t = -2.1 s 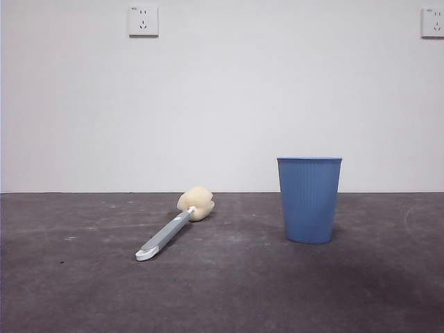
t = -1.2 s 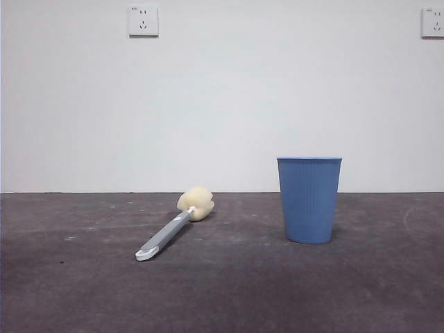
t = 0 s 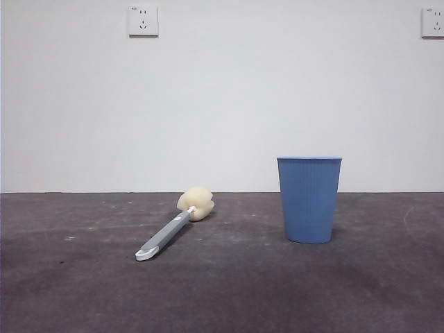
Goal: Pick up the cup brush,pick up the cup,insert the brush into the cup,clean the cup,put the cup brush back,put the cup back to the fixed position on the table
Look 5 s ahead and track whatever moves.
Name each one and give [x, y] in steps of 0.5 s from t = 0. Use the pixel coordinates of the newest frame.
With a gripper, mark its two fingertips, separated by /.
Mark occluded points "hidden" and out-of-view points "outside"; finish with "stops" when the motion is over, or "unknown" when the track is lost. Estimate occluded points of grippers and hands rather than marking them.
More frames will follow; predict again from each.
cup brush with sponge head and grey handle: [178, 221] [178, 221] [178, 221] [178, 221] [178, 221] [183, 208] [178, 139] [149, 79] [117, 51] [112, 48] [112, 48]
left gripper: outside outside [95, 122]/[153, 110] [121, 210]/[181, 213] [136, 234]/[184, 240] [147, 226]/[172, 233] [136, 150]/[153, 156] [100, 87]/[115, 90] [62, 59]/[75, 59] [54, 56]/[67, 55] [53, 56]/[66, 55]
right gripper: outside outside outside outside outside outside [373, 26]/[429, 89] [339, 88]/[397, 131] [285, 185]/[348, 199] [279, 199]/[338, 205] [280, 198]/[326, 203]

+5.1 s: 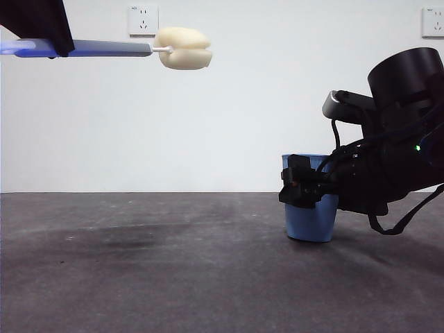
cup brush with sponge head and grey handle: [112, 49] [105, 62] [130, 131] [166, 148] [189, 163] [189, 179] [165, 183] [182, 177] [204, 175] [149, 149] [117, 117]
blue ribbed plastic cup: [312, 197] [315, 184] [368, 183] [374, 177] [343, 183] [334, 193] [349, 191] [342, 188] [331, 185] [352, 162] [368, 93]
left gripper: [53, 56]/[66, 55] [29, 67]/[38, 68] [14, 125]/[20, 127] [39, 143]/[45, 145] [72, 158]/[79, 160] [62, 172]/[70, 173] [11, 173]/[18, 175] [48, 166]/[55, 168] [92, 168]/[100, 169] [32, 142]/[39, 144] [37, 113]/[46, 117]
right gripper: [280, 198]/[324, 203] [284, 193]/[326, 192] [353, 219]/[369, 205] [383, 223]/[377, 208] [357, 237]/[343, 218] [350, 247]/[333, 226] [362, 242]/[346, 223] [354, 241]/[338, 221] [344, 238]/[328, 219] [354, 210]/[351, 195] [345, 115]/[373, 113]

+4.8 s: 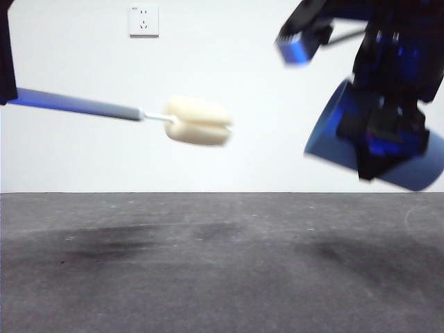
cup brush with sponge head and grey handle: [104, 110] [133, 124] [143, 199] [144, 217] stops
blue ribbed plastic cup: [375, 137] [359, 39] [358, 11] [360, 14] [330, 39] [302, 141] [302, 191] [303, 193] [309, 199] stops
left gripper: [0, 101]/[4, 103] [83, 128]/[97, 133] [109, 210]/[126, 217] [112, 233]/[128, 239] [96, 225]/[137, 222] [63, 56]/[100, 41] [33, 33]/[69, 15] [31, 34]/[67, 16] [26, 37]/[62, 20] [25, 38]/[61, 20] [4, 44]/[30, 35]
right gripper: [365, 178]/[377, 169] [320, 38]/[368, 45] [312, 0]/[371, 13] [314, 1]/[373, 15] [290, 35]/[352, 46] [272, 149]/[317, 158] [273, 199]/[316, 203] [273, 207]/[319, 209] [283, 224]/[340, 224] [307, 177]/[369, 182] [381, 89]/[403, 102]

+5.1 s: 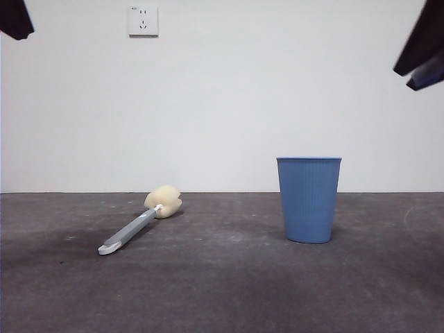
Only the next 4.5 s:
right gripper: [396, 71]/[410, 86] [402, 78]/[411, 84] [402, 78]/[411, 84] [402, 78]/[411, 84] [402, 78]/[411, 84] [402, 78]/[411, 84] [403, 76]/[411, 82] [411, 29]/[418, 35] outside outside

